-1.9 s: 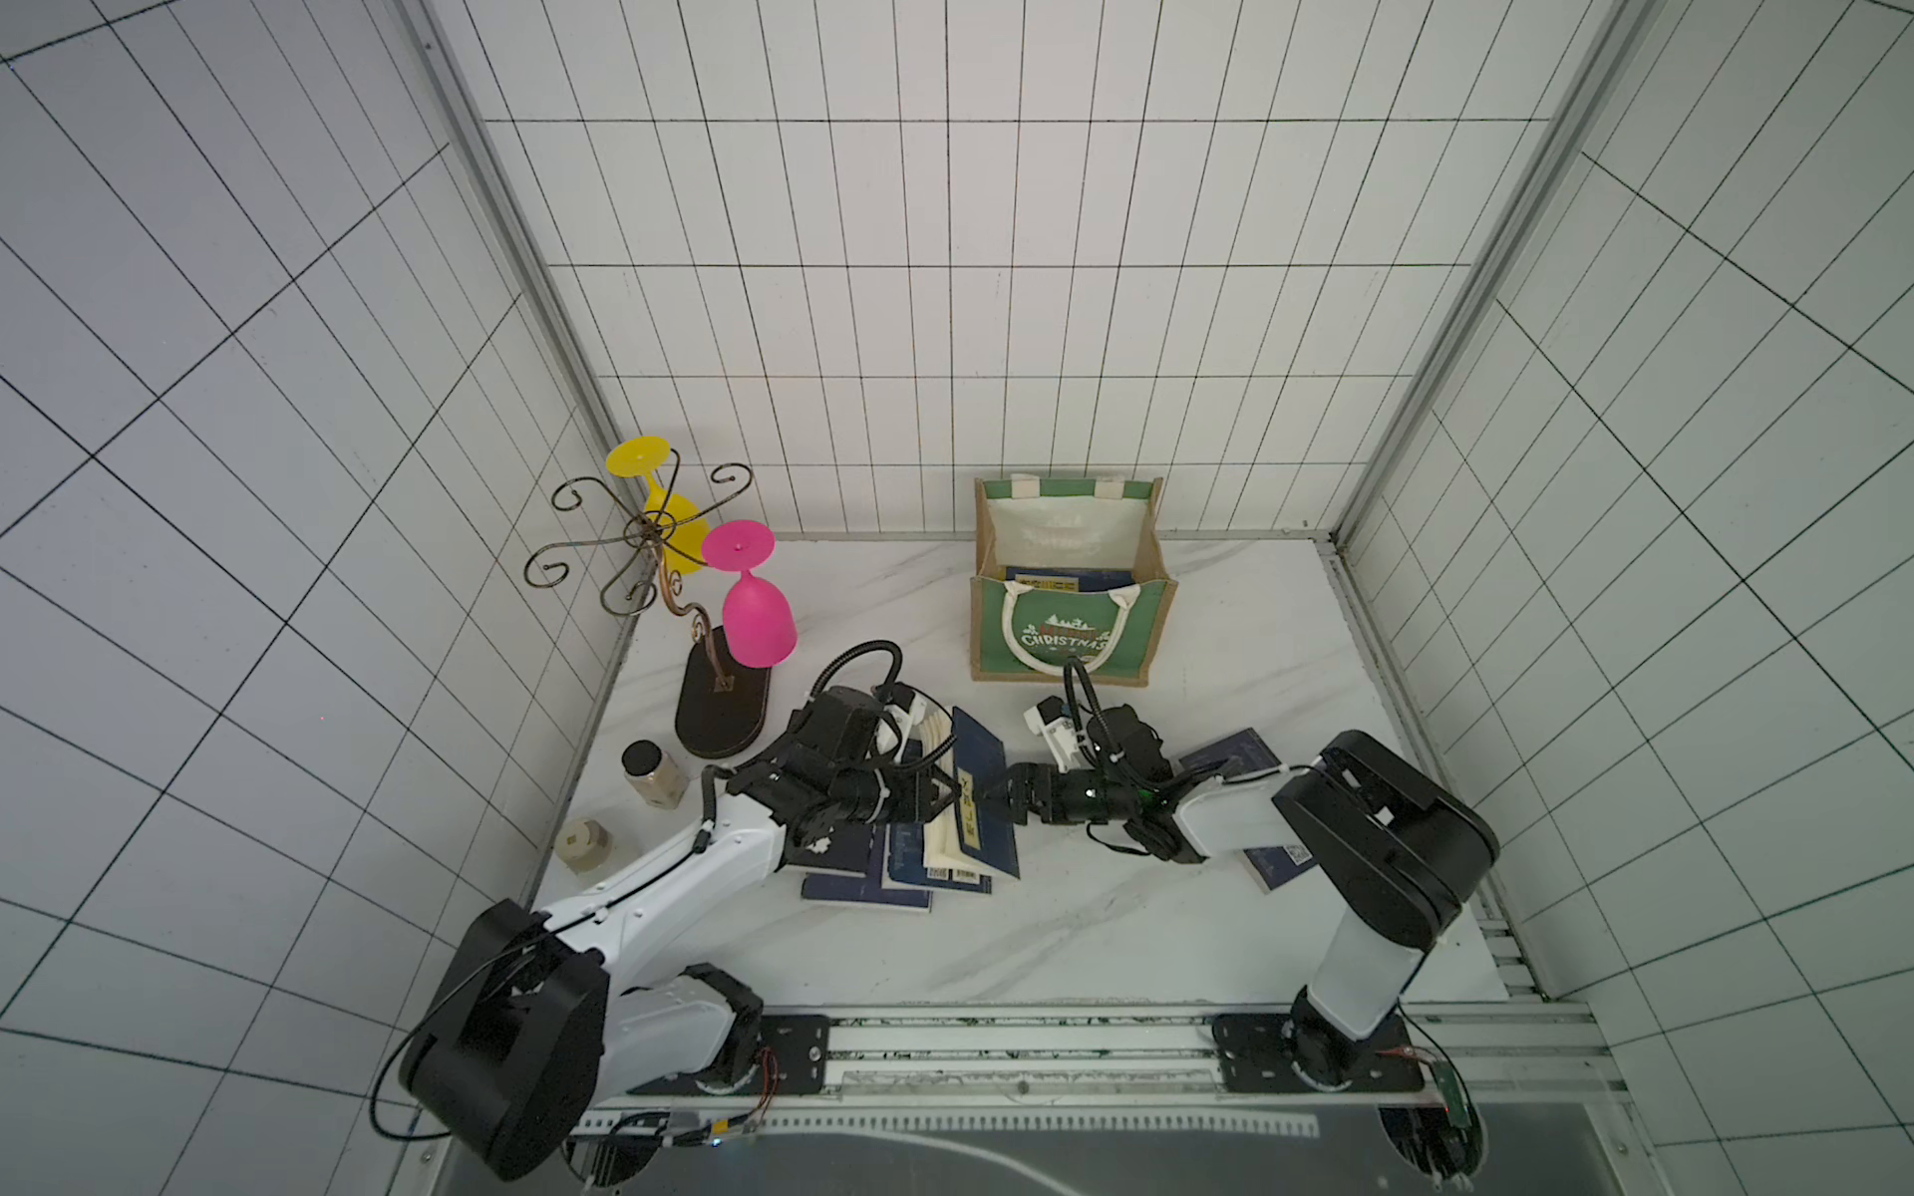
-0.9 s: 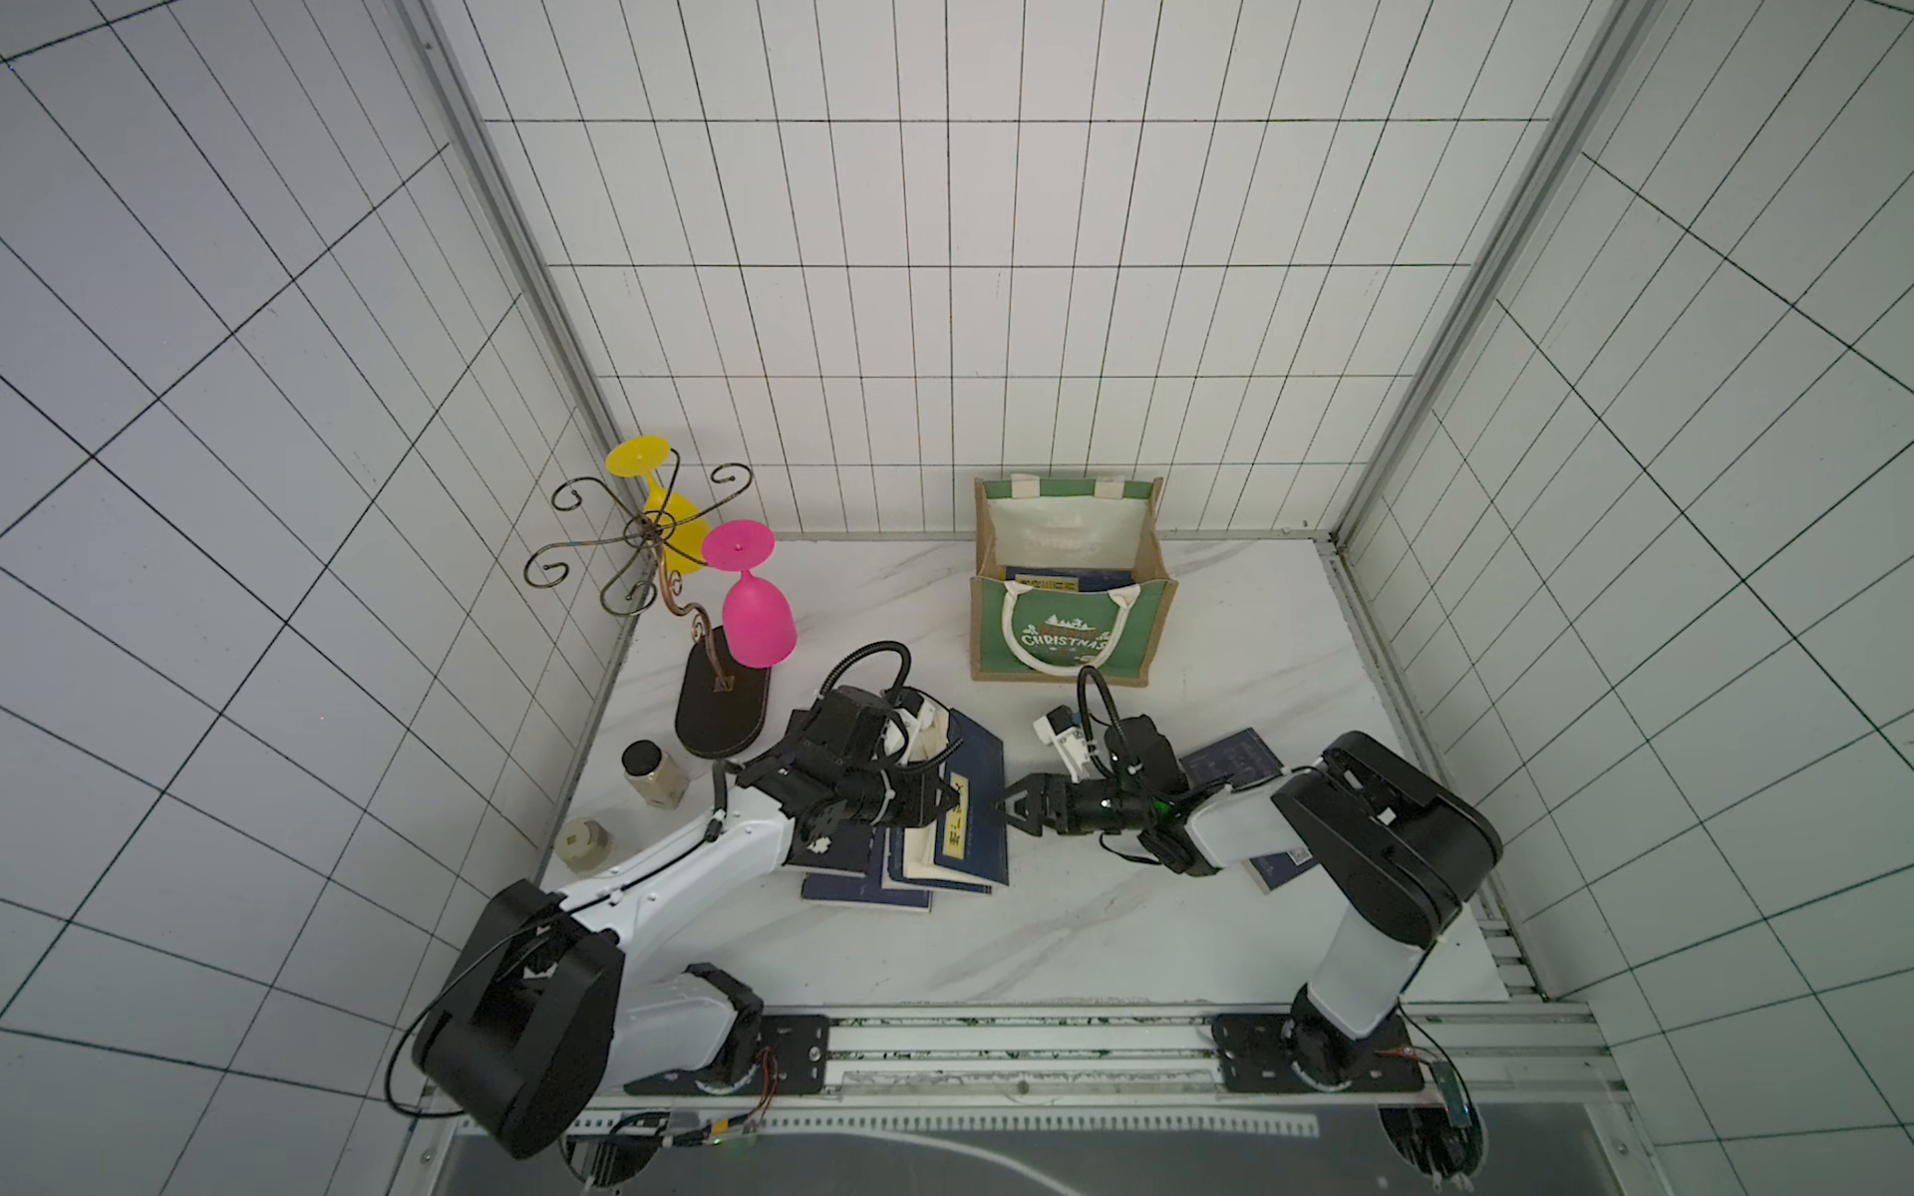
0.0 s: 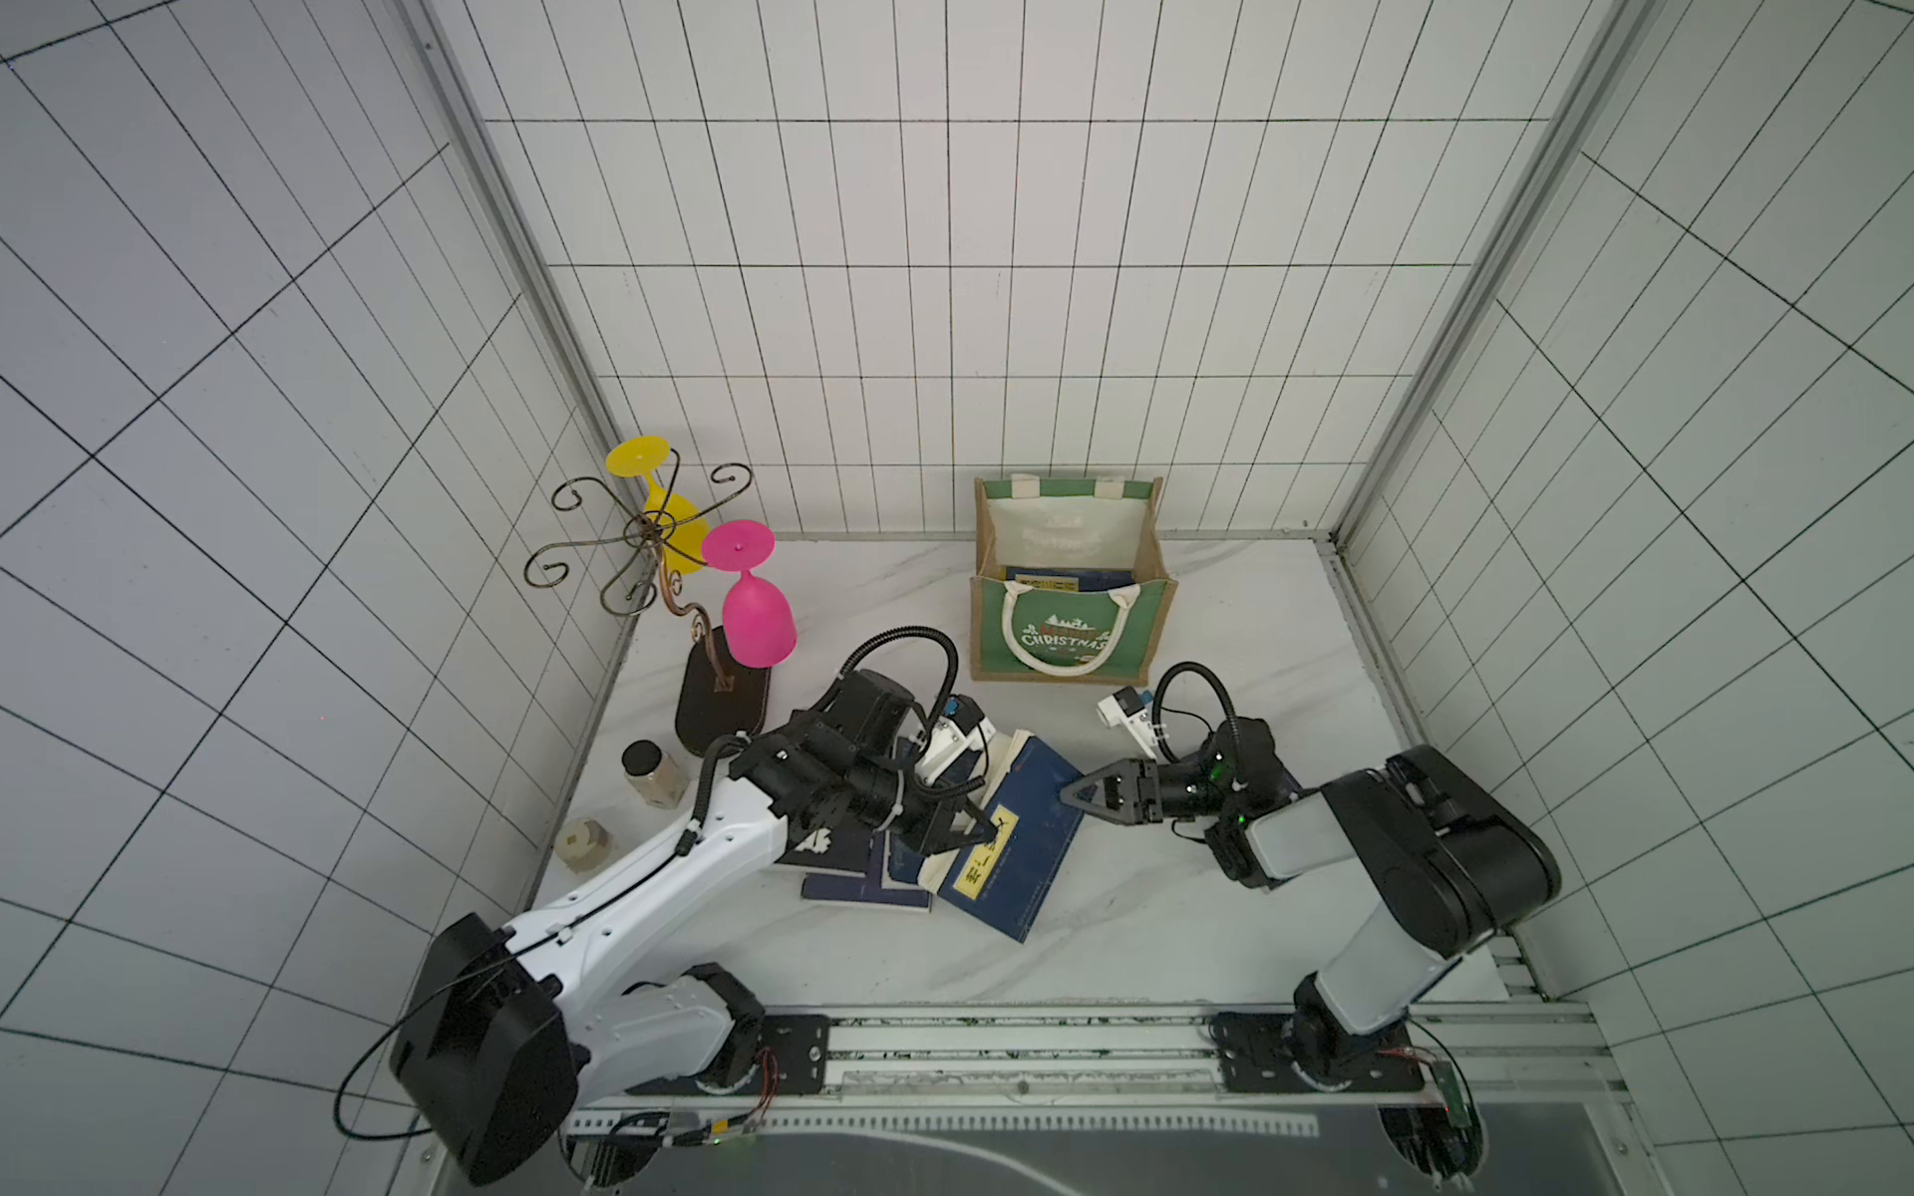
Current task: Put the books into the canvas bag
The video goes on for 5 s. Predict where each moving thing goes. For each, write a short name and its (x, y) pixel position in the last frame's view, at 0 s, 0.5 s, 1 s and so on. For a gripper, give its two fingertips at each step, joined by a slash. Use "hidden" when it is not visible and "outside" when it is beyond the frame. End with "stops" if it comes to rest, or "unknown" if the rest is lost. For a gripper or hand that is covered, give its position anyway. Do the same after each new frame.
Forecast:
blue book with yellow label: (1008, 834) (1035, 840) (1050, 601) (1100, 516) (1064, 538) (1055, 559) (1056, 585) stops
robot's left gripper: (992, 833)/(994, 835) (950, 799)/(989, 818) (850, 735)/(918, 748) (845, 735)/(913, 749) (844, 733)/(912, 746) (844, 732)/(911, 746) (839, 731)/(907, 742) (825, 748)/(897, 747) (856, 795)/(920, 785) (890, 817)/(951, 809) (907, 814)/(964, 807)
robot's right gripper: (1061, 793)/(1055, 795) (1079, 792)/(1079, 790) (1105, 573)/(1107, 572) (1148, 482)/(1153, 484) (1094, 526)/(1099, 528) (1083, 534)/(1107, 549) (1069, 507)/(1121, 530) (1038, 511)/(1097, 513) (974, 734)/(1020, 718) (954, 791)/(997, 780) (956, 809)/(999, 802)

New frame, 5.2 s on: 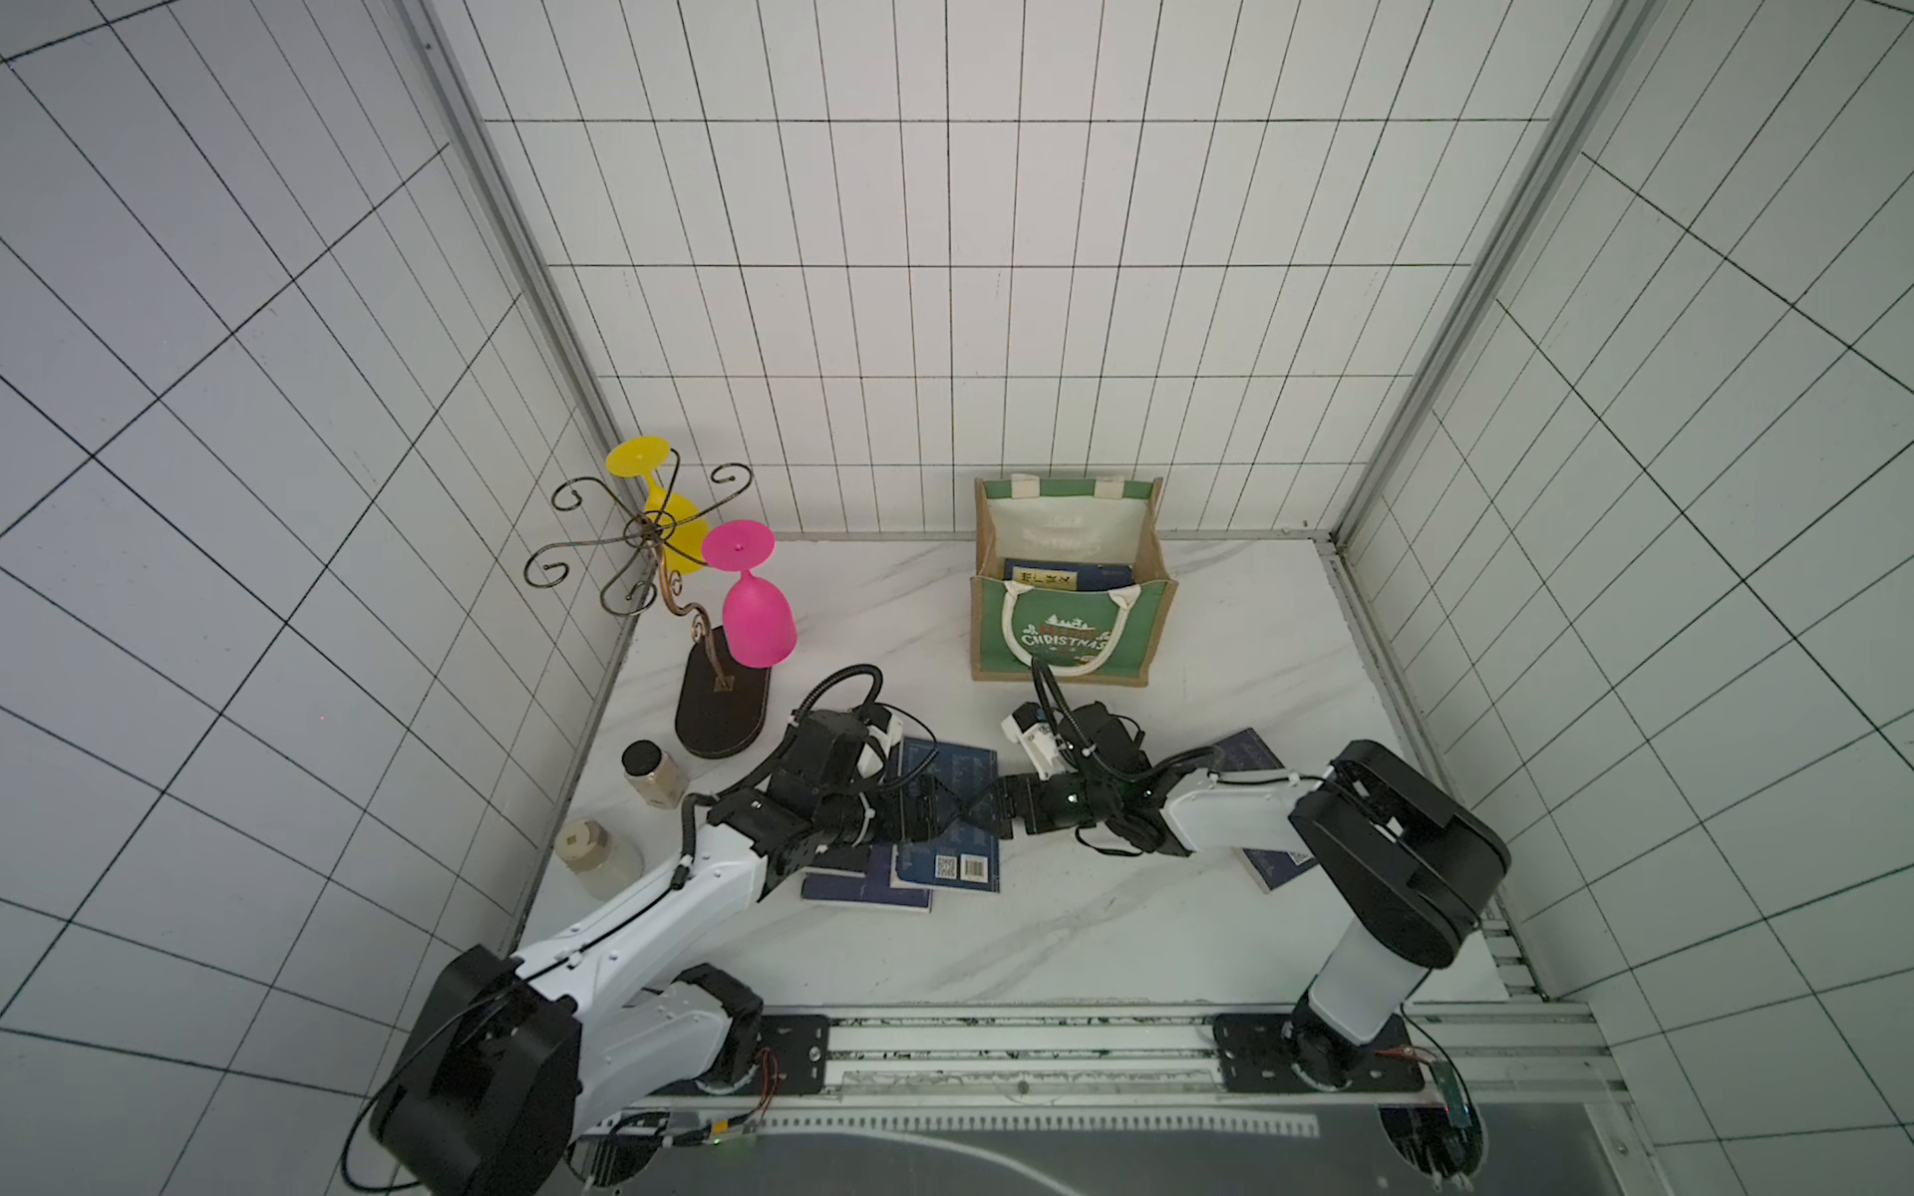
blue book with white text and QR codes: (948, 813) (952, 813) (955, 813) (957, 813) (959, 813) (974, 815) (977, 821) (965, 830) (959, 841) (954, 852) (969, 831)
robot's left gripper: (902, 814)/(961, 807) (904, 818)/(962, 812) (919, 809)/(964, 806) (922, 819)/(957, 815) (937, 821)/(938, 821) (958, 800)/(960, 801) (970, 820)/(972, 820) (955, 821)/(956, 821) (929, 850)/(930, 850) (905, 864)/(907, 864) (920, 846)/(922, 845)
robot's right gripper: (959, 814)/(1002, 809) (959, 815)/(1001, 810) (956, 811)/(996, 806) (964, 813)/(1000, 810) (1004, 814)/(1034, 815) (1009, 804)/(1022, 810) (1008, 822)/(1009, 825) (1010, 815)/(1013, 828) (1006, 811)/(1012, 822) (990, 794)/(1011, 797) (981, 781)/(1008, 777)

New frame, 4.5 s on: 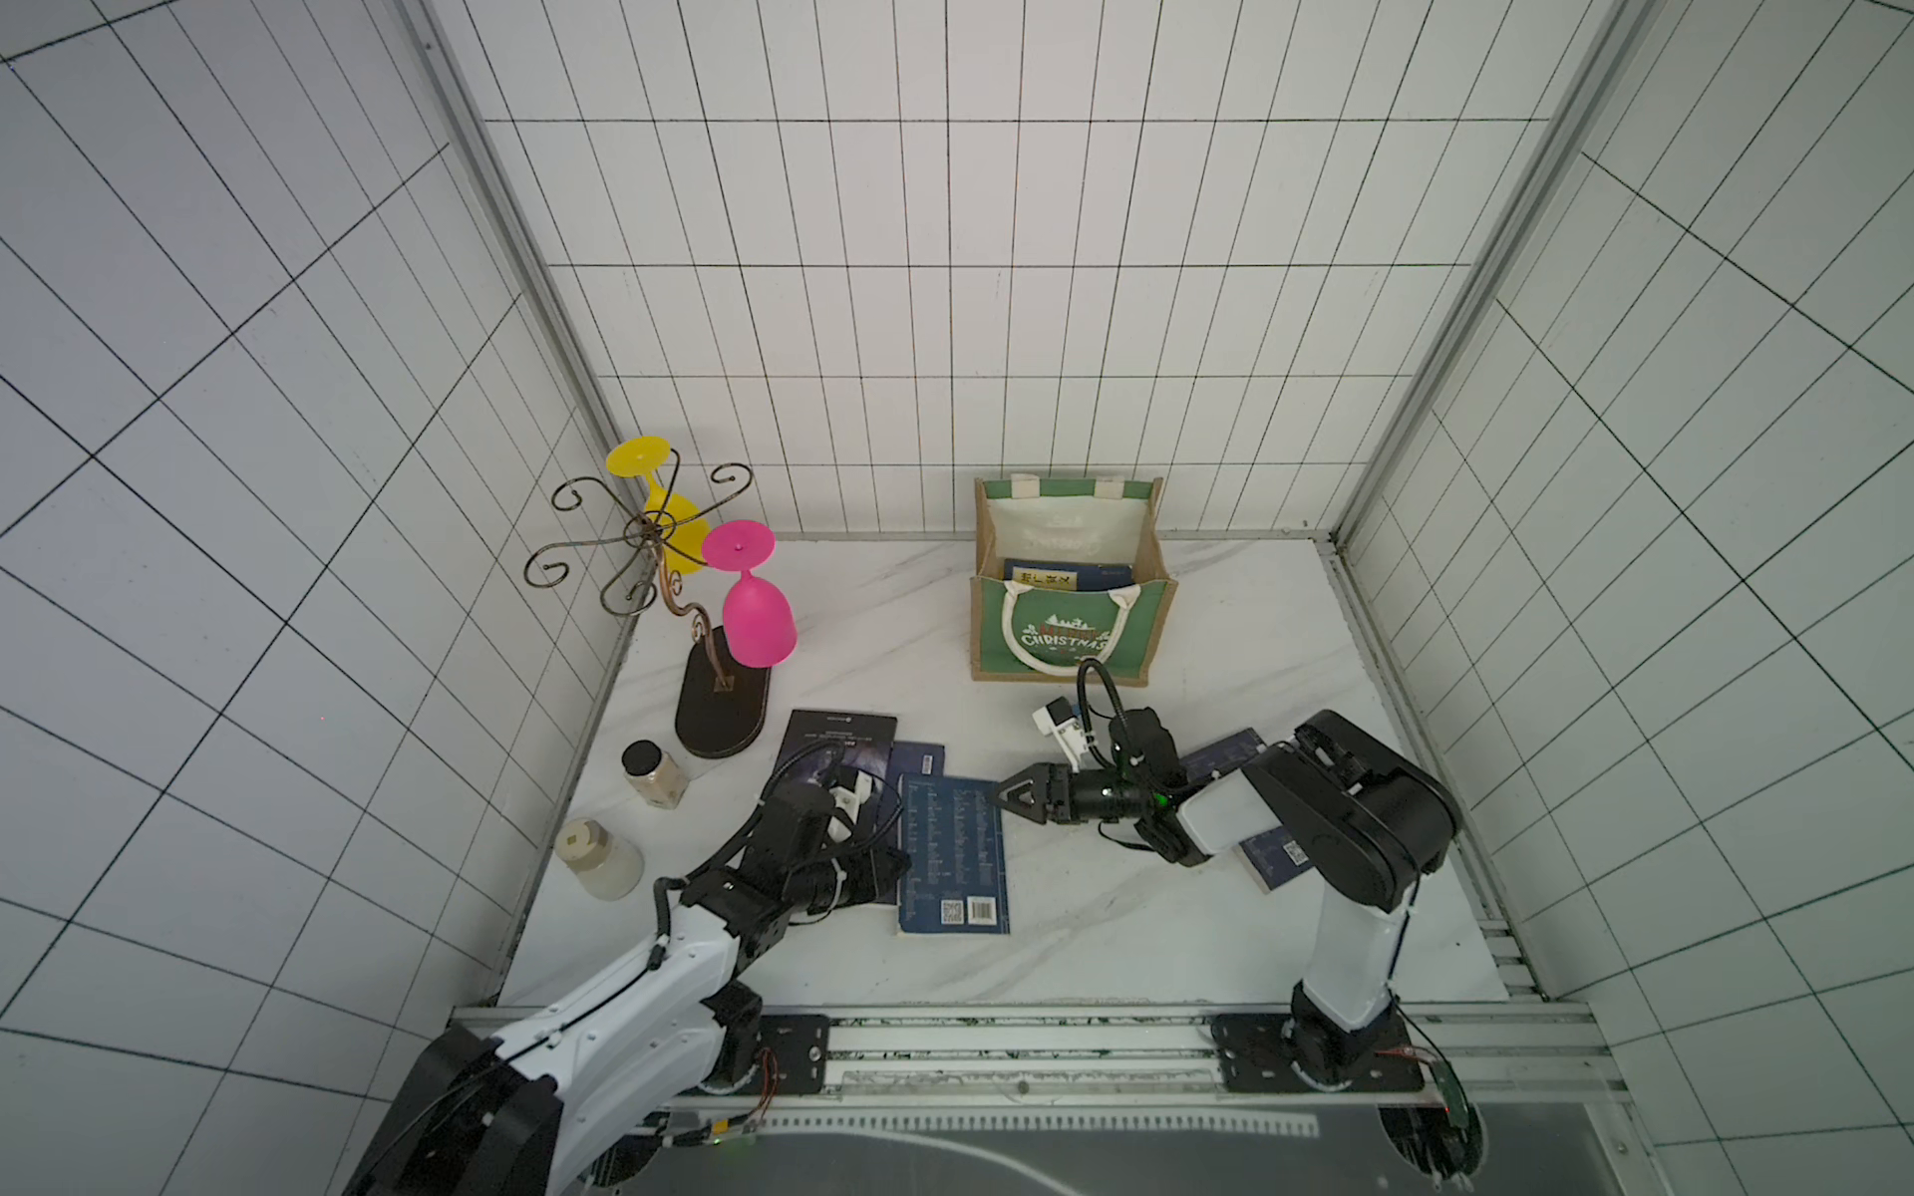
blue book with white text and QR codes: (954, 852) (969, 831) (978, 822) (989, 826) (998, 835) (1002, 843) (996, 855) (1020, 795) (1086, 499) (1124, 484) (1059, 529)
robot's left gripper: (905, 864)/(907, 864) (920, 846)/(922, 845) (933, 840)/(935, 840) (939, 844)/(940, 844) (964, 840)/(966, 840) (975, 842)/(977, 841) (964, 847)/(968, 847) (911, 782)/(968, 787) (854, 747)/(919, 759) stops
robot's right gripper: (990, 794)/(1011, 797) (981, 781)/(1008, 778) (981, 765)/(1015, 752) (993, 779)/(1016, 762) (1023, 796)/(1038, 788) (1022, 814)/(1029, 806) (1025, 824)/(1027, 824) (1060, 774)/(1061, 772) (1130, 508)/(1134, 508) (1153, 487)/(1159, 490) (1087, 526)/(1093, 529)

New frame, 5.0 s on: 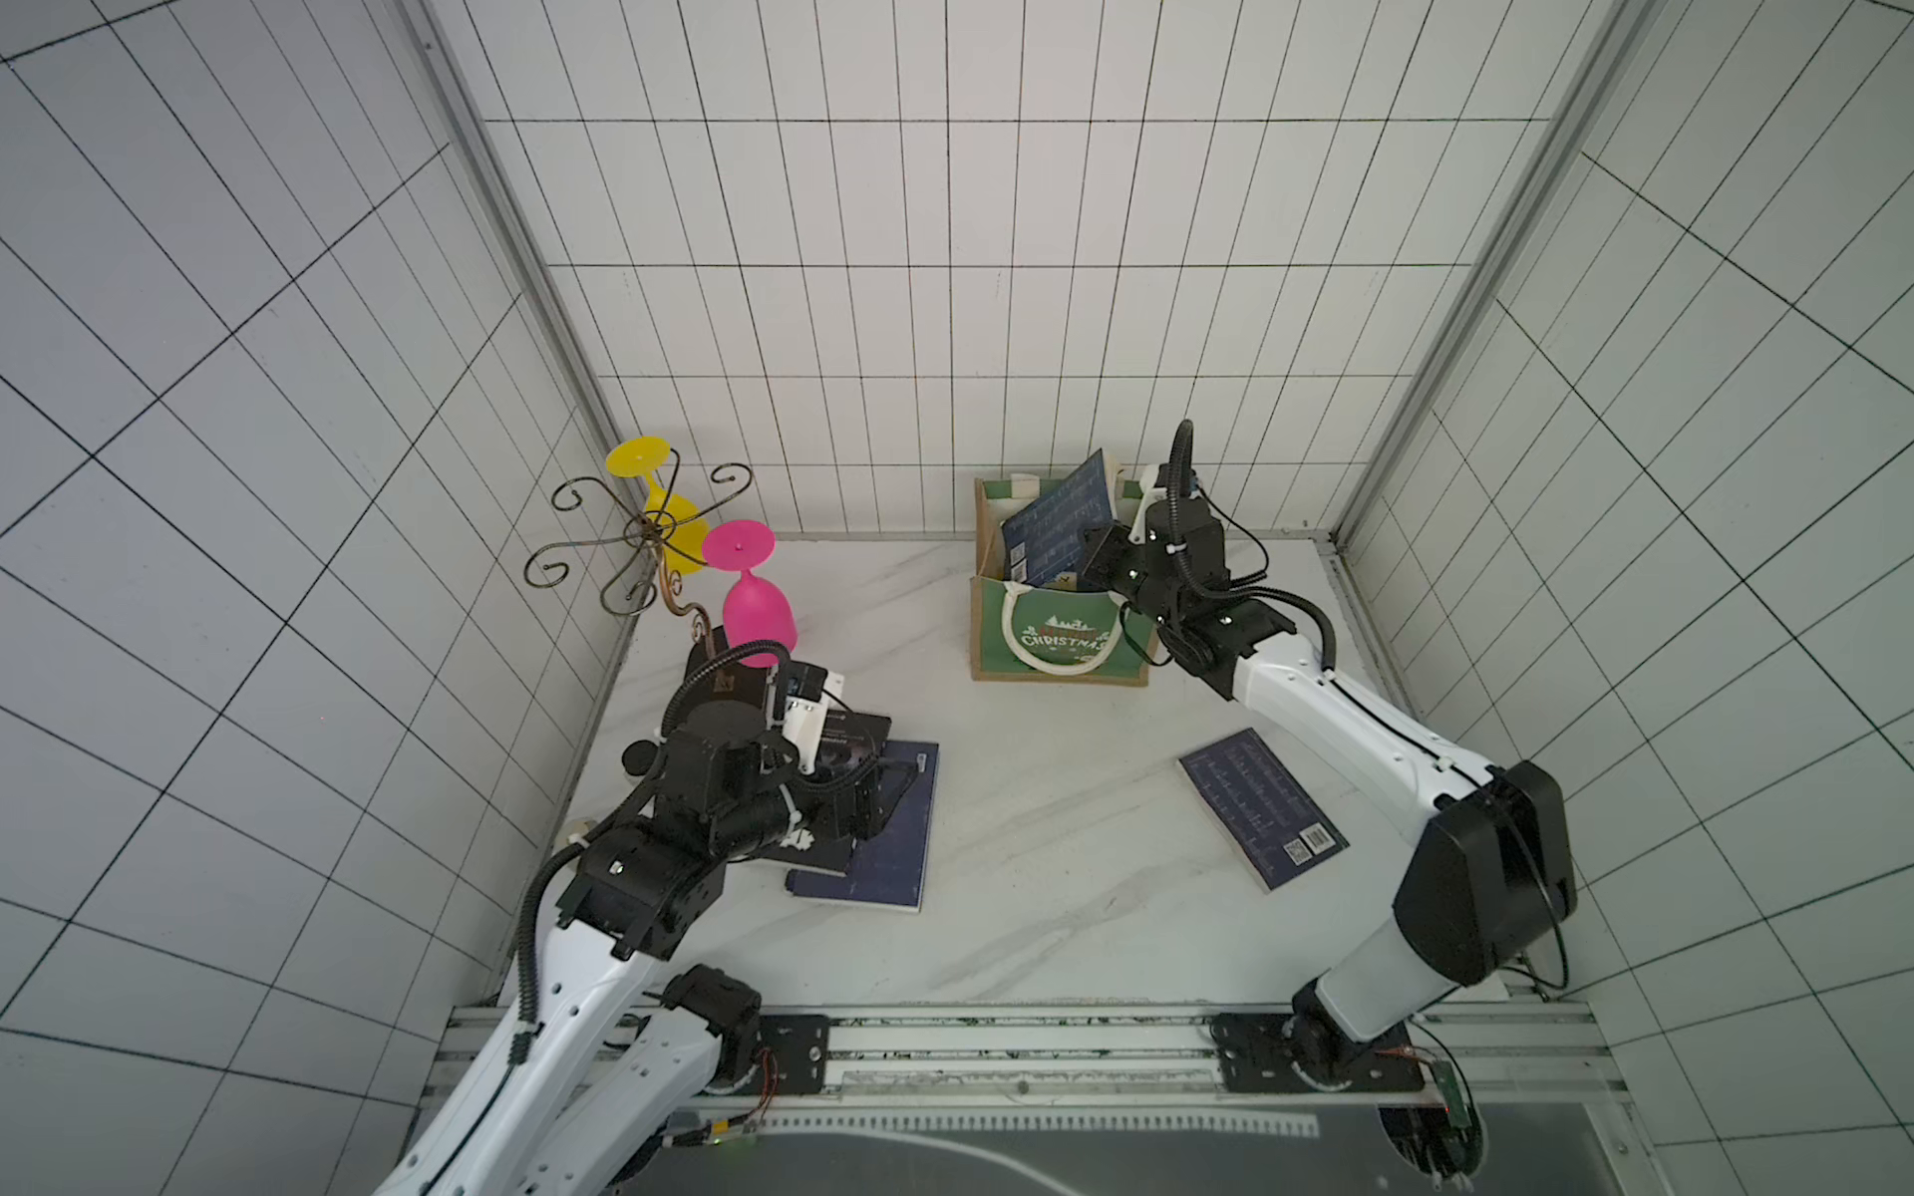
blue book with white text and QR codes: (1059, 529) (1059, 553) (1059, 577) stops
black book with wolf cover: (813, 786) (813, 786) (813, 786) (813, 786) (813, 786) (849, 782) (887, 777) stops
purple-navy book with barcode: (867, 822) (867, 822) (867, 822) (867, 822) (867, 822) (891, 819) (917, 816) (922, 815) stops
robot's left gripper: (851, 752)/(915, 769) (844, 749)/(909, 765) (823, 745)/(893, 748) (768, 754)/(838, 727) (727, 777)/(791, 736) (764, 804)/(827, 765) (844, 801)/(906, 770) (845, 807)/(906, 780) (851, 814)/(910, 791) (854, 810)/(907, 787) (867, 817)/(919, 797)
robot's right gripper: (1087, 526)/(1093, 529) (1075, 524)/(1112, 547) (1062, 513)/(1121, 535) (974, 682)/(1025, 668) (983, 776)/(1026, 756) (993, 803)/(1033, 784) (979, 823)/(1015, 808) (955, 819)/(991, 811) (952, 784)/(992, 772) (917, 783)/(952, 774) (903, 769)/(923, 768)

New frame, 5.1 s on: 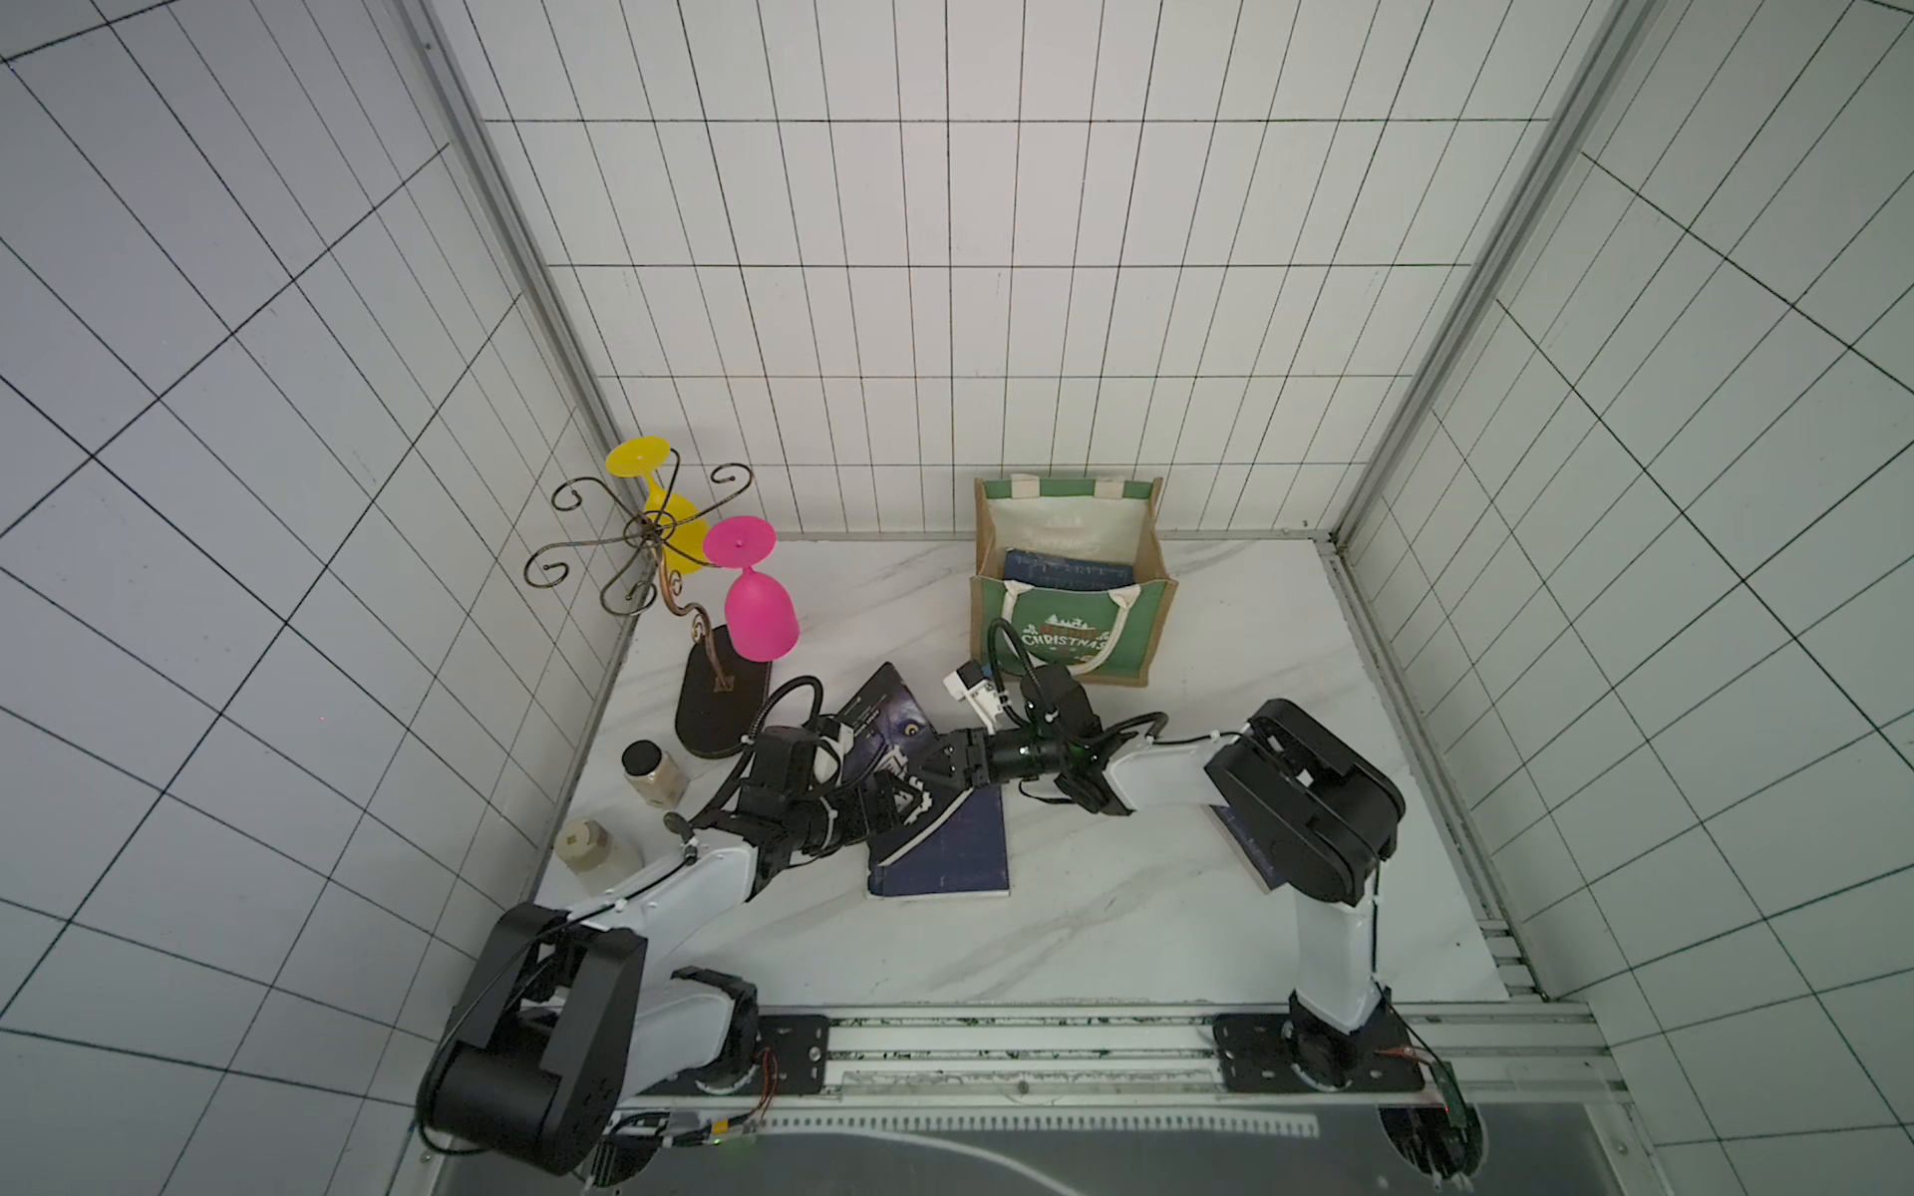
black book with wolf cover: (894, 765) (931, 737) (1014, 708) (1023, 803) (1021, 795) (1016, 742) (1011, 689) (1045, 576) (1105, 502) (1086, 551) (1071, 558)
robot's left gripper: (869, 820)/(920, 800) (868, 804)/(919, 786) (873, 738)/(927, 741) (901, 693)/(952, 734) (960, 771)/(965, 779) (928, 729)/(934, 734) (927, 703)/(931, 706) (859, 696)/(922, 715) (835, 724)/(903, 744) stops
robot's right gripper: (907, 770)/(921, 769) (958, 750)/(962, 749) (1052, 722)/(1056, 718) (1059, 804)/(1058, 798) (1062, 812)/(1060, 799) (1079, 774)/(1071, 726) (1040, 752)/(1038, 732) (1099, 590)/(1101, 590) (1149, 518)/(1153, 521) (1104, 579)/(1111, 581) (1073, 556)/(1096, 564)

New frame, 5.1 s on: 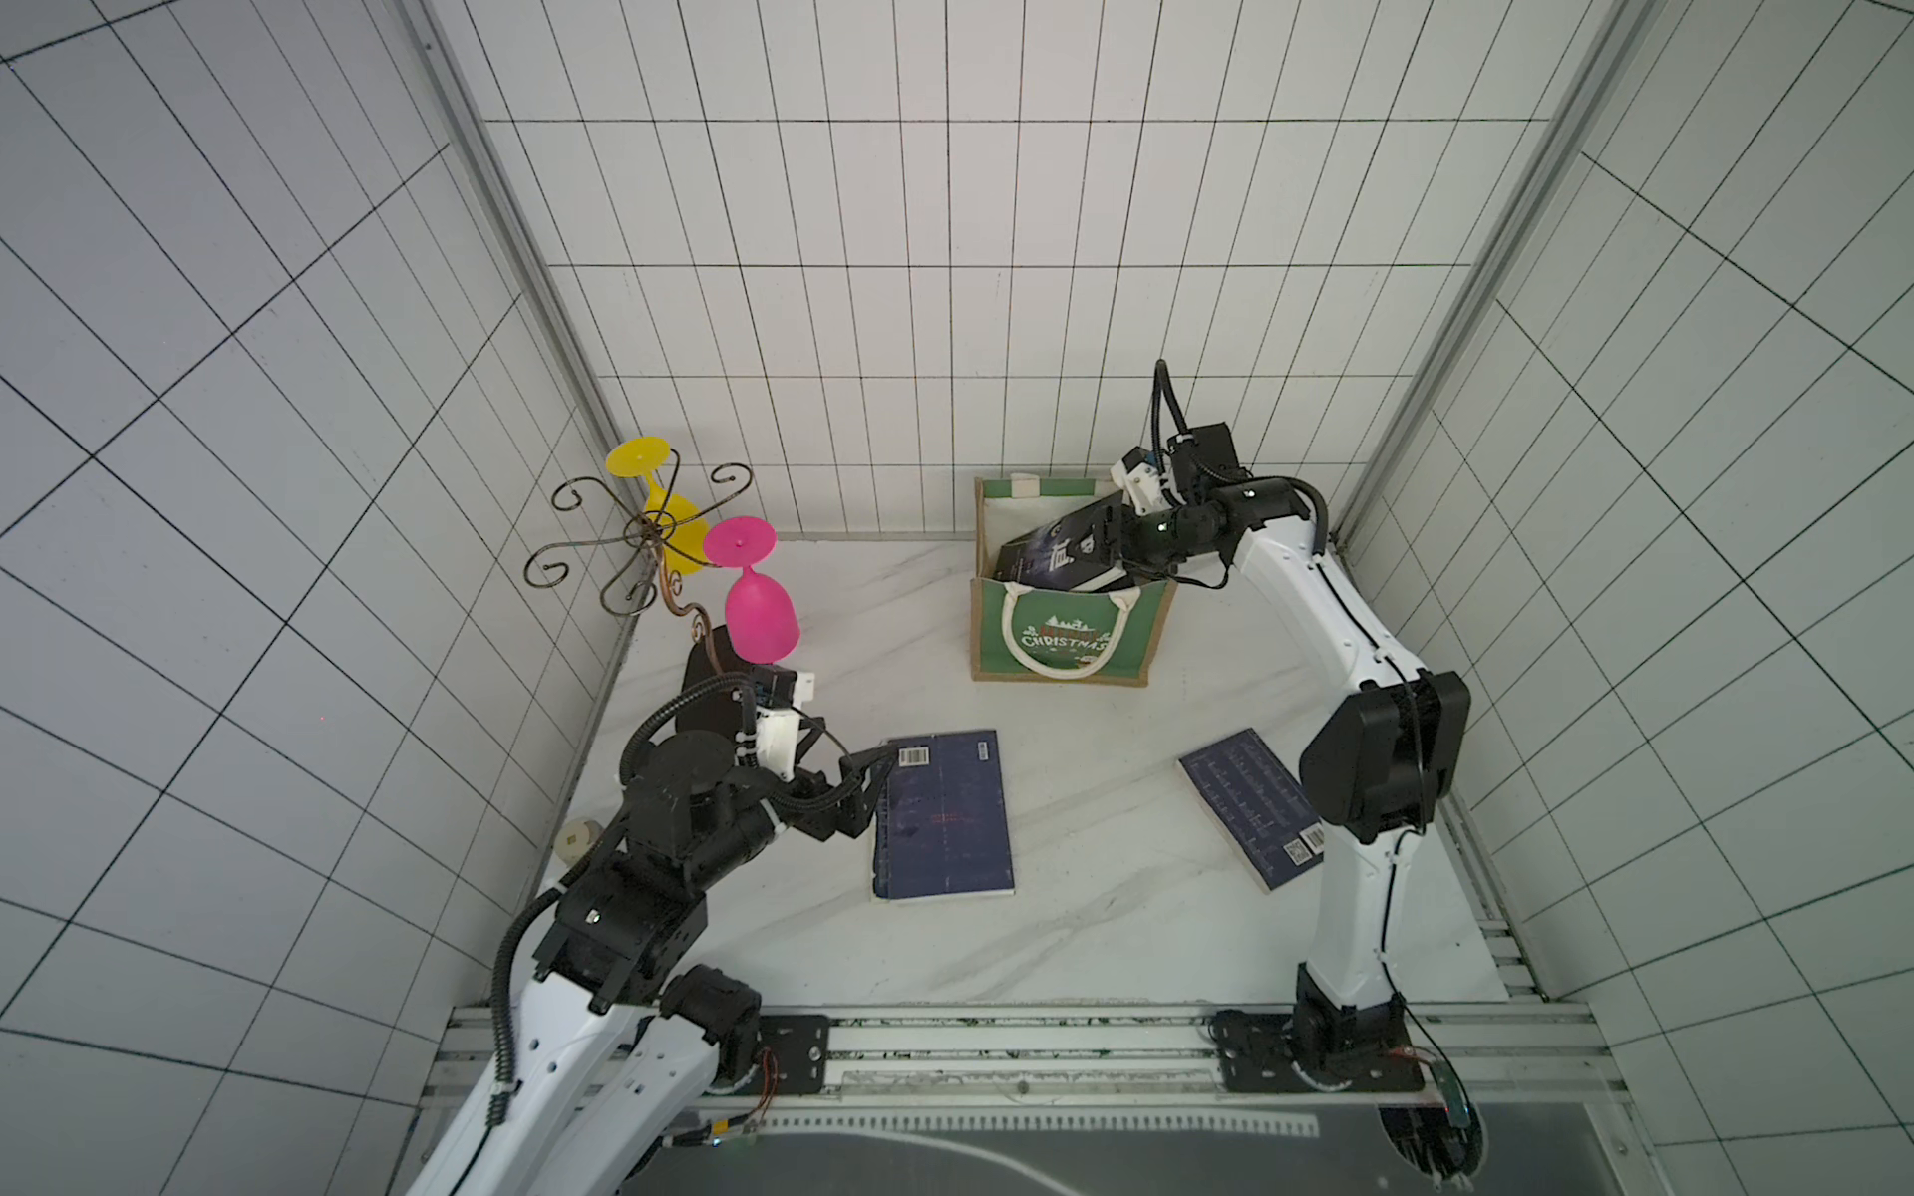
purple-navy book with barcode: (942, 813) (942, 813) (942, 813) (944, 812) (946, 811) (950, 808) (961, 799) (980, 774) (999, 752) (1010, 743) (1015, 738)
robot's left gripper: (826, 724)/(895, 749) (842, 732)/(912, 751) (863, 778)/(931, 780) (873, 811)/(938, 808) (887, 830)/(949, 827) (901, 834)/(960, 833) (920, 839)/(977, 841) (927, 825)/(983, 831) (943, 783)/(988, 796) (980, 781)/(984, 782) (971, 765)/(976, 768)
robot's right gripper: (1068, 549)/(1104, 560) (1087, 501)/(1151, 502) (1061, 661)/(1124, 640) (1022, 761)/(1069, 748) (1005, 779)/(1033, 774) (980, 806)/(1010, 799) (979, 795)/(1002, 791) (994, 771)/(1000, 769) (1031, 719)/(1034, 718) (1041, 735)/(1048, 730) (1061, 745)/(1086, 728)

